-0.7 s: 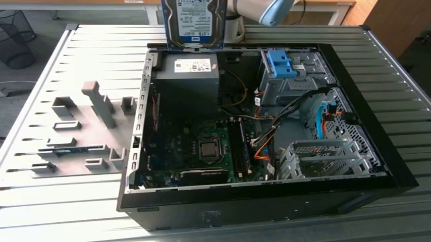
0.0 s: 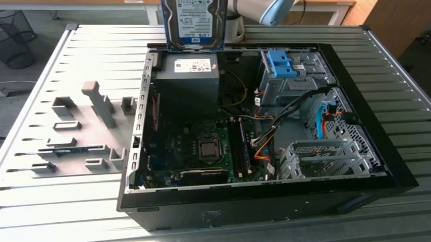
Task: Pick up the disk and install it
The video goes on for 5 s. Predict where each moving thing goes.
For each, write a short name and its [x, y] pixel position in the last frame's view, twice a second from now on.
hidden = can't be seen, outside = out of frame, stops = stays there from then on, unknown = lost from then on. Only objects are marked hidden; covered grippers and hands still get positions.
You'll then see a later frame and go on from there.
hard drive in blue caddy: [195, 16] [195, 17] [195, 18] [195, 18] [196, 18] [199, 18] [201, 18] [201, 20] [201, 23] [202, 26] [202, 30]

